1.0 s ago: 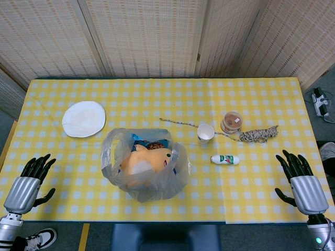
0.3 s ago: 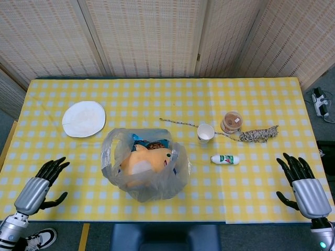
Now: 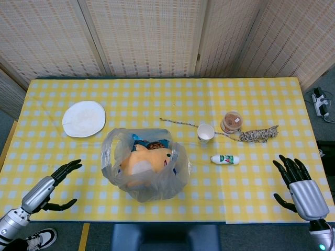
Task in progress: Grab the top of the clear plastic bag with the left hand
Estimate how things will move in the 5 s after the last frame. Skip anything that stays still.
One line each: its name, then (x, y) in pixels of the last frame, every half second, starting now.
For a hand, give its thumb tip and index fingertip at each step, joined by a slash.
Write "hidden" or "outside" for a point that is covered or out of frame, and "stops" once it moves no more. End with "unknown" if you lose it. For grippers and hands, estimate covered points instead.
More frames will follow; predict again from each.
clear plastic bag with plush toy and snacks: (145, 164) (145, 164) (144, 164) (145, 164) (146, 164) (148, 164) (149, 164) (149, 164) (148, 164) (150, 165) (153, 165)
left hand: (76, 199)/(82, 165) (83, 204)/(94, 156) (96, 205)/(110, 154) (105, 202)/(119, 157) (113, 203)/(128, 163) (124, 206)/(143, 168) (133, 205)/(153, 168) (134, 201)/(155, 161) (133, 202)/(156, 160) (143, 210)/(171, 167) (152, 215)/(184, 172)

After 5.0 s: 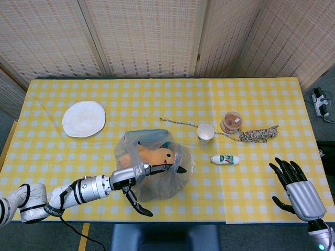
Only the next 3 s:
clear plastic bag with plush toy and snacks: (153, 165) (155, 164) (155, 165) (154, 165) (151, 166) (148, 164) (146, 164)
left hand: (152, 215)/(184, 172) (160, 214)/(194, 172) (165, 217)/(192, 193) (166, 212)/(186, 192) (165, 213)/(166, 202) (160, 183)/(152, 185) (152, 177)/(144, 179)

